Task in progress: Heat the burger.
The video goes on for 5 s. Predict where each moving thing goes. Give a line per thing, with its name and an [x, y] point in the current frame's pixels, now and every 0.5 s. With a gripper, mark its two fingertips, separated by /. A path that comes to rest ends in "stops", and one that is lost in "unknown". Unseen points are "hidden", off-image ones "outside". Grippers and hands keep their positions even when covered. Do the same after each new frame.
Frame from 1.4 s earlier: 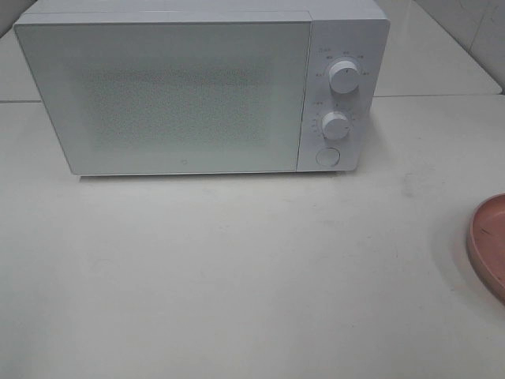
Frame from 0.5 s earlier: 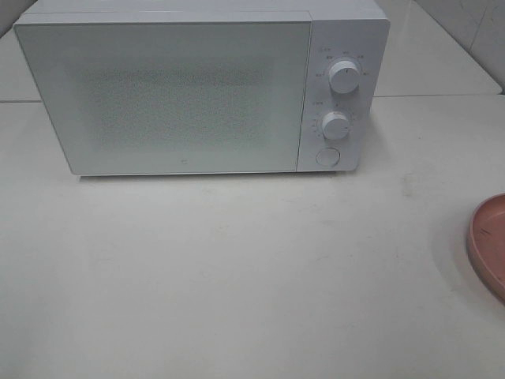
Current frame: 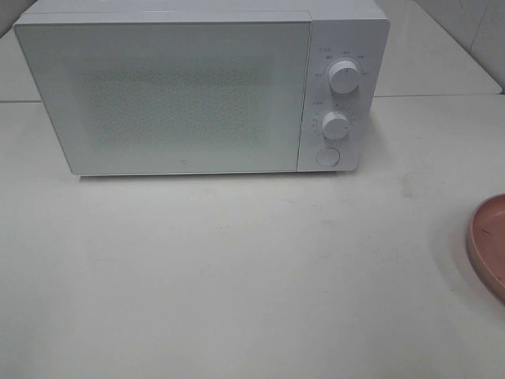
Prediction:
black robot gripper: outside outside outside [467, 88]/[473, 82] [433, 104]/[440, 98] [400, 124]/[407, 120] [368, 153]/[375, 151] [357, 161]/[364, 160] [364, 157]/[369, 156] [372, 170]/[374, 176] [370, 178]/[371, 186]

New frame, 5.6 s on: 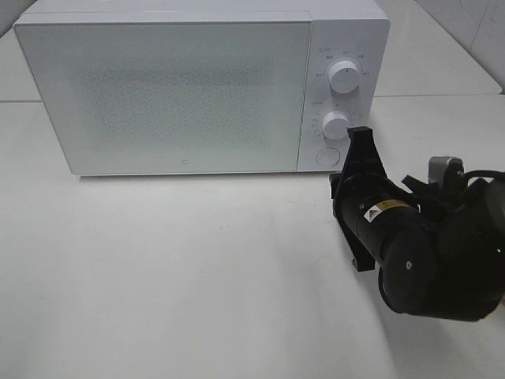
white microwave door: [174, 96] [174, 96] [174, 96] [174, 96] [174, 96] [169, 113] [138, 147] [113, 174] stops
black robot gripper: [333, 175]/[334, 182] [325, 156]/[326, 161] [324, 153]/[325, 159] [327, 152]/[327, 158] [326, 152]/[327, 158] [323, 152]/[324, 157] [323, 151]/[324, 157] [324, 151]/[325, 156] [324, 167]/[326, 174] [314, 193]/[317, 197] [340, 235]/[346, 238]

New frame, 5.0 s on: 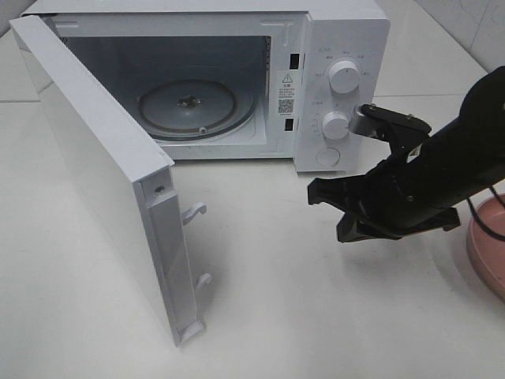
pink plate: [503, 249] [503, 249] [503, 249] [503, 249] [503, 249] [503, 249] [503, 243] [503, 235] hidden hidden [500, 188]
black robot gripper: [340, 235]/[346, 238] [446, 253]/[463, 244] [456, 258]/[491, 239] [443, 282]/[489, 253] [440, 290]/[496, 261] [467, 283]/[492, 269] [483, 279]/[495, 270] [494, 276]/[501, 269] [496, 261]/[503, 255] [484, 249]/[489, 242] [473, 242]/[478, 235]

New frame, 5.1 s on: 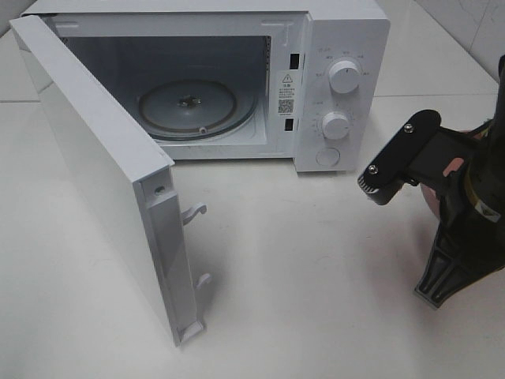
pink plate: [500, 188] [463, 181] [421, 177] [375, 171] [341, 165] [320, 165] [300, 165] [278, 159] [246, 153] [225, 142] [212, 134]
burger: hidden [475, 133] [422, 125] [356, 121] [314, 120] [292, 124] [270, 129] [250, 123] [219, 121] [201, 113] [189, 108]
black robot gripper: [471, 241]/[476, 234] [454, 236]/[458, 229] [433, 232]/[436, 223] [407, 222]/[410, 213] [385, 209]/[389, 200] [374, 204]/[378, 195] [364, 198]/[367, 190] [340, 191]/[344, 183] [302, 182]/[306, 175] [271, 168]/[274, 160] [251, 158]/[254, 150]

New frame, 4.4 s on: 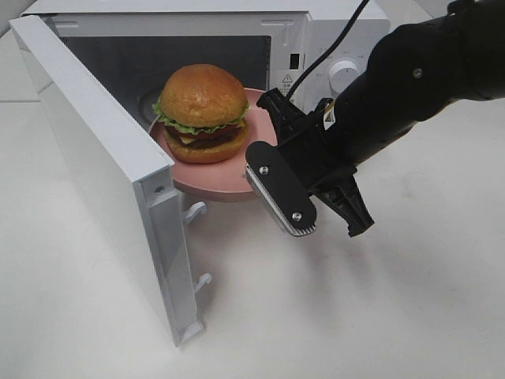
pink plate: [227, 144] [215, 136] [202, 128] [195, 118] [190, 106] stops
burger: [203, 114] [191, 109] [180, 104] [174, 93] [173, 77] [171, 74] [174, 75] stops
black robot gripper: [275, 170]/[279, 162] [255, 160]/[258, 152] [235, 149]/[238, 143] [220, 139]/[223, 133] [209, 128]/[211, 122] [201, 126]/[202, 118] [203, 134]/[204, 114] [219, 147]/[217, 107] [242, 158]/[240, 105] [266, 168]/[262, 103] [290, 173]/[295, 103]

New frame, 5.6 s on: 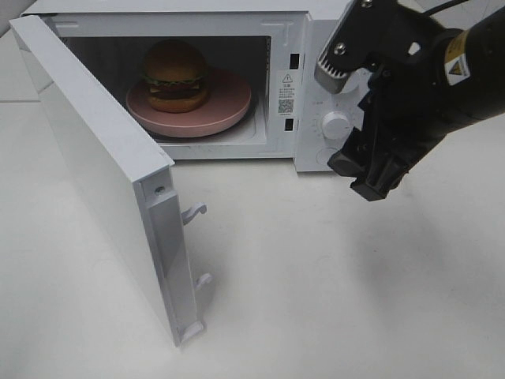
black robot gripper: [332, 163]/[364, 103] [423, 175]/[460, 131] [488, 195]/[503, 156] outside outside outside outside outside outside outside outside

